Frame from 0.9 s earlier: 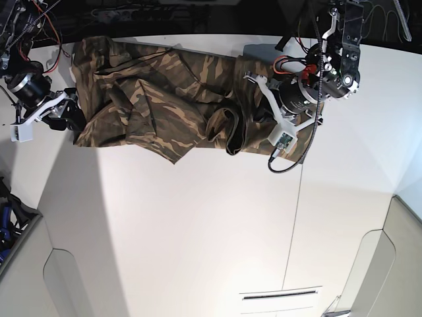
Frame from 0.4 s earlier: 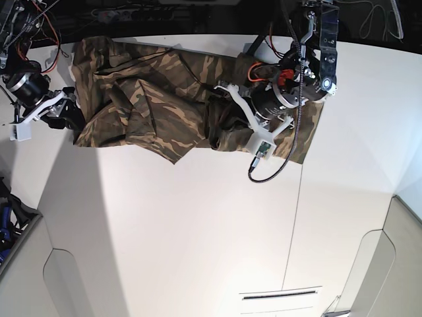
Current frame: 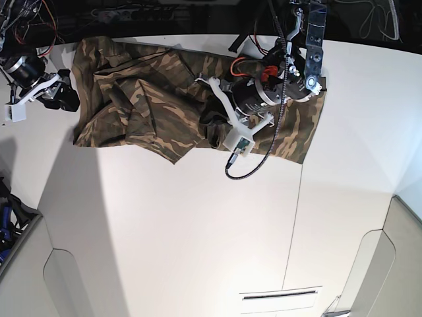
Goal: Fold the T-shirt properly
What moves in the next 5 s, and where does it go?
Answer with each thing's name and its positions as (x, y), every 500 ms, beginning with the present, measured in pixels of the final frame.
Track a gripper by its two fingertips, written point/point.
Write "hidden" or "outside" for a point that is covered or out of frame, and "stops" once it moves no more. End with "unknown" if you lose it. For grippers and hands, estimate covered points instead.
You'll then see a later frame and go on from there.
camouflage T-shirt: (191, 102) (191, 102) (193, 102) (194, 102) (218, 104) (220, 104) (150, 114) (123, 141) (151, 134) (177, 126) (185, 123)
robot's left gripper: (197, 121)/(196, 121) (198, 134)/(197, 134) (247, 145)/(245, 143) (306, 153)/(293, 148) (321, 133)/(303, 129) (358, 136)/(341, 134) (354, 130)/(337, 128) (259, 104)/(242, 96) (226, 101)/(209, 91) (227, 100)/(210, 90) (272, 104)/(255, 98)
robot's right gripper: (74, 109)/(59, 108) (95, 101)/(81, 99) (123, 99)/(109, 99) (128, 101)/(114, 101) (149, 98)/(146, 99) (135, 107)/(134, 107) (54, 122)/(52, 122) (46, 177)/(45, 177) (112, 165)/(111, 166) (203, 120)/(192, 131) (249, 86)/(233, 109)

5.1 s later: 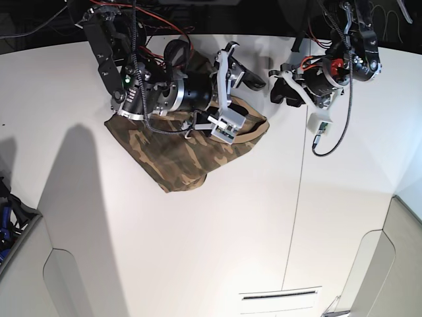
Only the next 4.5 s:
camouflage T-shirt: (186, 123) (186, 123) (186, 123) (186, 123) (182, 120) (198, 132) (214, 128) (231, 129) stops
robot's left gripper: (284, 105)/(267, 100) (293, 115)/(283, 110) (217, 97)/(214, 94) (171, 77)/(169, 74) (193, 81)/(190, 78) (239, 135)/(236, 134) (255, 175)/(252, 174) (270, 187)/(267, 186) (325, 120)/(322, 119) (340, 27)/(337, 26)
robot's right gripper: (258, 87)/(243, 111) (236, 133)/(223, 146) (159, 213)/(158, 213) (186, 215)/(185, 215) (167, 187)/(167, 187) (151, 155)/(151, 155) (173, 113)/(173, 113) (181, 114)/(181, 114) (138, 95)/(138, 95) (120, 22)/(120, 22)

